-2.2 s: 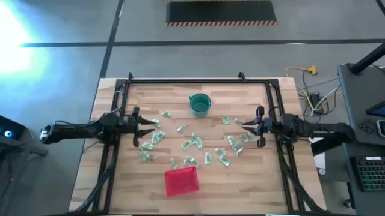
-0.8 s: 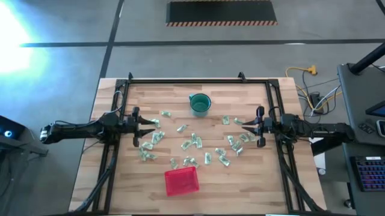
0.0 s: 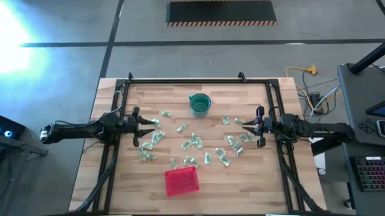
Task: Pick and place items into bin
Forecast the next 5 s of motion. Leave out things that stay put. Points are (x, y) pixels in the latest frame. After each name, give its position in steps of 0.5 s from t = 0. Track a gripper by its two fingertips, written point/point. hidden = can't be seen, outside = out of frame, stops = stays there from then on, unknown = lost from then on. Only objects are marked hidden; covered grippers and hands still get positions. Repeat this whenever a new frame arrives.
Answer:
robot's left gripper: (155, 125)/(155, 130) (155, 122)/(155, 128) (155, 120)/(155, 126) (156, 123)/(156, 128) (158, 124)/(159, 129) (158, 122)/(159, 128) (158, 122)/(158, 128) (155, 119)/(155, 125) (164, 117)/(164, 123) (174, 121)/(174, 127) (168, 113)/(169, 118)
robot's right gripper: (242, 127)/(242, 125) (242, 127)/(242, 125) (242, 126)/(242, 125) (242, 126)/(242, 125) (241, 128)/(241, 126) (241, 128)/(241, 126) (243, 124)/(243, 122) (248, 124)/(248, 122) (251, 124)/(251, 121) (234, 126)/(233, 124) (223, 130)/(223, 128)

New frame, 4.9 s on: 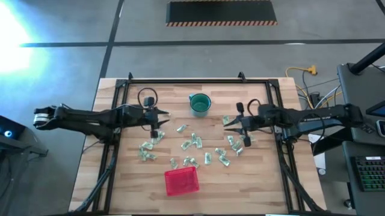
green wrapped candy: (165, 113) (165, 113) (165, 113) (165, 113) (166, 114) (166, 114) hidden hidden (177, 164) (179, 173) (181, 179)
robot's left gripper: (168, 113)/(169, 119) (170, 107)/(171, 112) (166, 107)/(167, 111) (165, 109)/(166, 113) (166, 111)/(166, 115) (165, 113)/(165, 113) (166, 111)/(166, 111) (173, 123)/(173, 123) (179, 152)/(179, 152) (181, 173)/(181, 173) (183, 178)/(183, 178)

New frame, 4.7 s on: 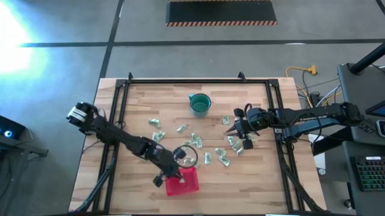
green wrapped candy: hidden hidden hidden (239, 122) (239, 122) (239, 122) (239, 122) (238, 121) (238, 121) (233, 121) (222, 127)
robot's left gripper: (182, 178)/(182, 178) (184, 175)/(183, 178) (186, 166)/(183, 172) (184, 161)/(182, 167) (184, 161)/(182, 166) (184, 161)/(182, 166) (184, 161)/(182, 167) (184, 161)/(182, 166) (184, 161)/(182, 166) (183, 161)/(182, 166) (180, 153)/(179, 158)
robot's right gripper: (228, 135)/(227, 133) (228, 136)/(227, 134) (230, 125)/(231, 123) (238, 120)/(240, 117) (240, 121)/(242, 117) (239, 122)/(242, 118) (238, 123)/(241, 119) (238, 123)/(240, 120) (238, 122)/(238, 122) (233, 120)/(233, 120) (222, 126)/(222, 126)

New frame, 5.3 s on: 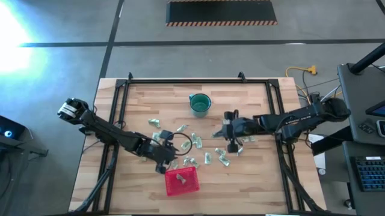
green wrapped candy: (215, 136) (211, 154) (202, 170) (190, 183) stops
robot's left gripper: (178, 151)/(177, 156) (173, 144)/(173, 149) (170, 141)/(170, 147) (166, 141)/(166, 146) (165, 141)/(166, 146) (156, 131)/(157, 136) (150, 122)/(151, 126) (153, 117)/(155, 122) (152, 118)/(153, 123) stops
robot's right gripper: (216, 135)/(216, 135) (212, 151)/(212, 151) (200, 170)/(200, 170) (190, 180)/(190, 180) (193, 181)/(190, 178) (207, 172)/(203, 167) (219, 157)/(217, 152) (224, 154)/(222, 150) stops

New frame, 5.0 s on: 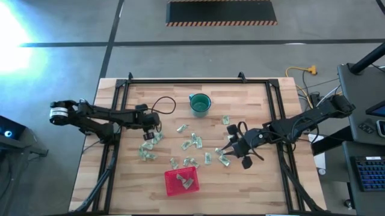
green wrapped candy: hidden hidden hidden hidden (173, 165) (182, 174) (184, 175) stops
robot's left gripper: (151, 121)/(152, 122) (153, 121)/(153, 121) (161, 129)/(161, 129) (169, 148)/(169, 148) (175, 165)/(175, 165) (183, 173)/(183, 173) (184, 173)/(184, 174) (187, 161)/(185, 167) (184, 148)/(183, 155) stops
robot's right gripper: (223, 154)/(222, 151) (223, 154)/(222, 151) (223, 154)/(222, 151) (223, 154)/(222, 151) (223, 154)/(222, 151) (223, 154)/(223, 151) (224, 154)/(223, 151) (226, 136)/(226, 133) (226, 123)/(227, 120) (226, 119)/(228, 114) (223, 117)/(225, 112)

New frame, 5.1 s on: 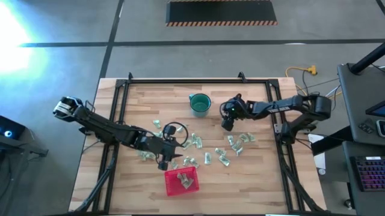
green wrapped candy: (226, 120) (226, 120) (226, 120) (226, 120) (223, 124) (215, 135) (206, 148) (195, 168) (193, 175) (190, 179) (185, 182)
robot's left gripper: (184, 147)/(183, 154) (184, 147)/(183, 154) (184, 147)/(183, 154) (184, 147)/(183, 154) (184, 147)/(183, 154) (184, 147)/(182, 154) (182, 147)/(181, 153) (178, 144)/(177, 151) stops
robot's right gripper: (223, 117)/(225, 112) (225, 118)/(228, 113) (227, 118)/(229, 115) (228, 116)/(228, 116) (224, 116)/(224, 116) (216, 126)/(216, 126) (205, 146)/(205, 146) (193, 168)/(193, 168) (190, 172)/(190, 172) (189, 176)/(189, 176) (192, 180)/(189, 176)

